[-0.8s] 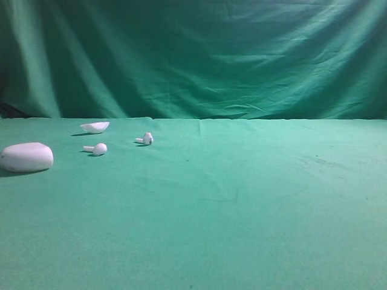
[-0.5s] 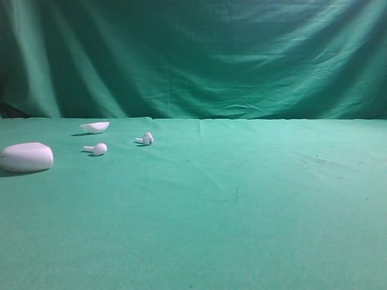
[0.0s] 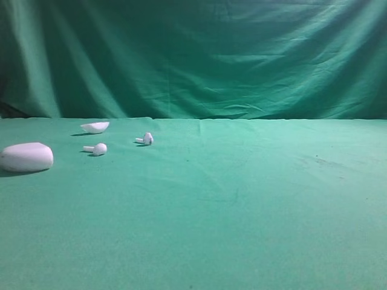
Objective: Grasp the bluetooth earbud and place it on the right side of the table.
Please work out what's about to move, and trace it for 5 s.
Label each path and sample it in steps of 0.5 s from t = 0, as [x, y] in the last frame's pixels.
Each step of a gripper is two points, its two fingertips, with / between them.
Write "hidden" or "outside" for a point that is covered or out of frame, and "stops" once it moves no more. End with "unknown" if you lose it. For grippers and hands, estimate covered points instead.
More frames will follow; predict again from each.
black robot gripper: outside outside outside outside [240, 43]/[249, 45] [142, 95]/[171, 96] [141, 119]/[162, 120] [144, 142]/[156, 142] outside outside outside

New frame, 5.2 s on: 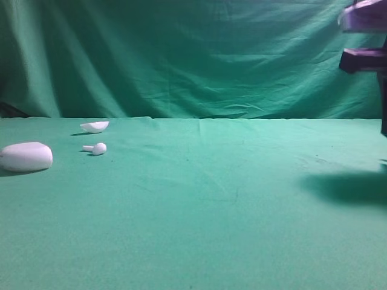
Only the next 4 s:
black robot gripper: [385, 135]/[386, 135] [378, 159]/[386, 158] [373, 161]/[386, 160] outside outside outside outside outside outside

